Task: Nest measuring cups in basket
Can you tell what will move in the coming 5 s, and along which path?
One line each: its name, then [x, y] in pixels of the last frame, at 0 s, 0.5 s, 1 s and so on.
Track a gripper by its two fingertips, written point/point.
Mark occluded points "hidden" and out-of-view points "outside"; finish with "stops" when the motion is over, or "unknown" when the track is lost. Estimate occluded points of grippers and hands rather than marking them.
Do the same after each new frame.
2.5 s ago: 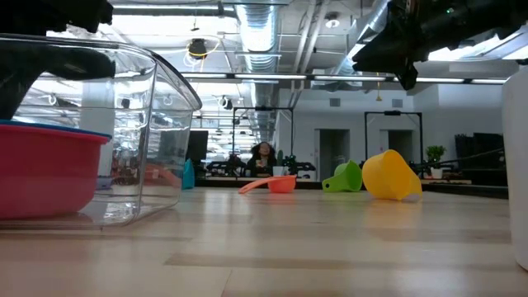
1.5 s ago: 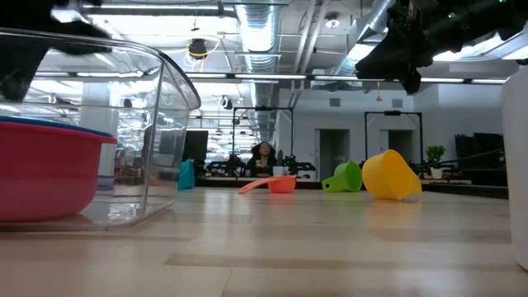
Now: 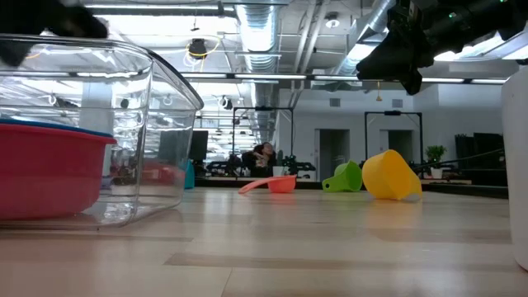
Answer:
yellow measuring cup: [390, 175] [390, 175] [390, 175] [390, 175] [390, 175] [393, 177] [394, 182] [378, 182] [362, 183] [347, 183] [332, 183]
robot's left gripper: [13, 62]/[13, 62] [84, 27]/[84, 27] [87, 39]/[87, 39] [83, 58]/[83, 58] [87, 57]/[87, 57] [94, 54]/[94, 54] [96, 52]/[96, 52] [97, 51]/[97, 51] [98, 50]/[98, 50] [102, 50]/[102, 50] [107, 50]/[107, 50]
robot's right gripper: [355, 67]/[356, 76] [358, 74]/[359, 75] [396, 119]/[397, 118] [403, 130]/[400, 125] [402, 142]/[394, 135] [394, 169]/[384, 159] [381, 190]/[376, 183] [335, 151]/[335, 151] [383, 157]/[382, 157] [401, 188]/[401, 188] [354, 147]/[354, 147]

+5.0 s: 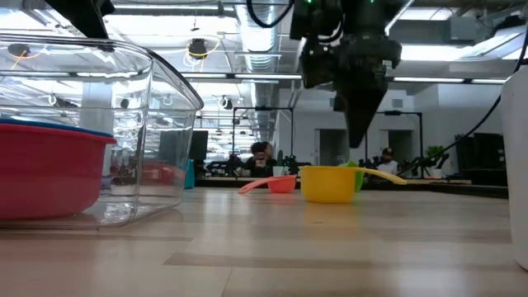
yellow measuring cup: [332, 183] [332, 183] [332, 183] [326, 183] [326, 184] [326, 184] [326, 184] [326, 184] [326, 184] [326, 184] [315, 158]
robot's left gripper: [107, 50]/[107, 50] [106, 50]/[106, 50] [109, 49]/[109, 49] [111, 49]/[111, 49] [113, 49]/[113, 49] [145, 40]/[145, 40] [246, 38]/[246, 38] [305, 108]/[303, 102] [319, 145]/[309, 147] [316, 176]/[304, 181] [307, 183]/[306, 184]
robot's right gripper: [354, 147]/[354, 147] [386, 169]/[385, 169] [363, 155]/[363, 155] [373, 185]/[373, 185] [332, 138]/[332, 139] [364, 132]/[365, 133] [396, 88]/[400, 90] [407, 77]/[410, 80] [410, 79]/[413, 82] [413, 40]/[416, 45] [415, 27]/[418, 32]

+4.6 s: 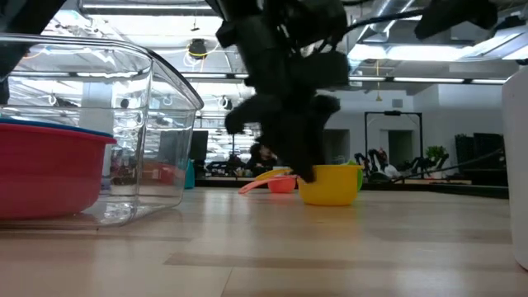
yellow measuring cup: [326, 184] [313, 151] [205, 55] [104, 37] [63, 78] [53, 79] [39, 95] [35, 144] [35, 160] stops
robot's left gripper: [322, 178]/[311, 184] [305, 165]/[305, 165] [198, 50]/[198, 50] [61, 39]/[61, 38] [62, 82]/[62, 82] [35, 65]/[35, 65] [2, 70]/[2, 69] [13, 83]/outside [52, 83]/[34, 63] [115, 93]/[107, 82] [157, 106]/[153, 102]
robot's right gripper: [414, 34]/[417, 39] [414, 29]/[417, 34] [414, 41]/[417, 45] [413, 46]/[416, 51] [410, 44]/[413, 48] [410, 43]/[413, 48] [410, 44]/[414, 49] [413, 45]/[417, 50] [413, 44]/[417, 49] [359, 50]/[363, 54] [352, 81]/[356, 84]

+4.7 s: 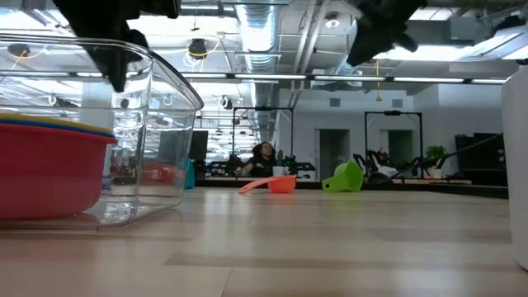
white cylindrical pot: [517, 165] [517, 165] [512, 166] [492, 167] stops
robot's left gripper: [122, 91]/[116, 84] [173, 110]/[169, 106] [217, 113]/[218, 108] [217, 123]/[219, 118] [217, 124]/[219, 119] [224, 121]/[226, 116] [223, 121]/[226, 115] [225, 120]/[228, 114] [231, 118]/[234, 113] [229, 120]/[232, 115] [235, 118]/[238, 113]
robot's right gripper: [347, 62]/[352, 65] [364, 87]/[367, 89] [377, 136]/[378, 136] [368, 146]/[367, 146] [367, 127]/[366, 126] [355, 117]/[354, 117] [356, 148]/[355, 149] [353, 168]/[352, 168] [351, 170]/[349, 170] [375, 165]/[375, 166] [359, 163]/[359, 163]

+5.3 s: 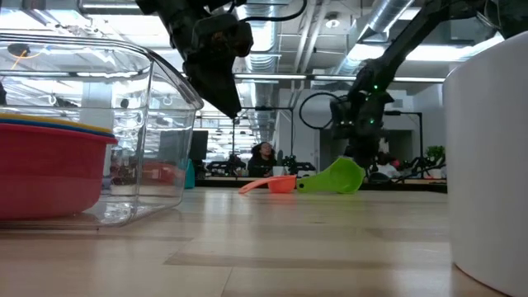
green measuring cup: [338, 177] [344, 176] [348, 176] [348, 176] [348, 176] [348, 176] [348, 176] [358, 177] [383, 181] [417, 186] [418, 186]
robot's left gripper: [236, 116]/[238, 112] [235, 116]/[238, 111] [240, 113]/[242, 109] [271, 100]/[271, 98] [314, 111]/[311, 114] [345, 130]/[341, 136] [343, 141]/[337, 147] [347, 148]/[337, 157] [349, 148]/[340, 157] [370, 130]/[363, 141] [404, 133]/[398, 143]
robot's right gripper: [356, 178]/[356, 178] [382, 184]/[382, 184] [381, 145]/[381, 145] [366, 19]/[367, 20] outside outside outside outside outside outside outside

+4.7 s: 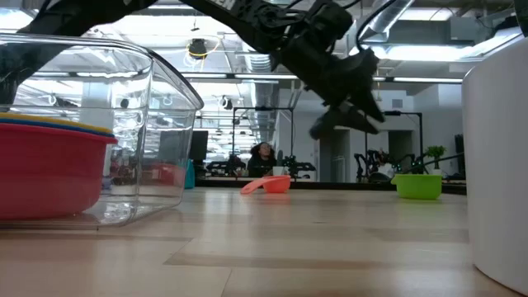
green measuring cup: [418, 186] [418, 186] [418, 186] [418, 186] [418, 186] [415, 183] [410, 178] [396, 176] [368, 165] [291, 95] [187, 34]
robot's left gripper: [386, 121]/[380, 131] [412, 136]/[406, 145] [412, 162]/[406, 171] [412, 163]/[406, 173] [414, 167]/[408, 177] [413, 165]/[408, 174] [411, 185]/[405, 195] [411, 183]/[410, 186] [366, 165]/[366, 165] [274, 93]/[274, 93] outside

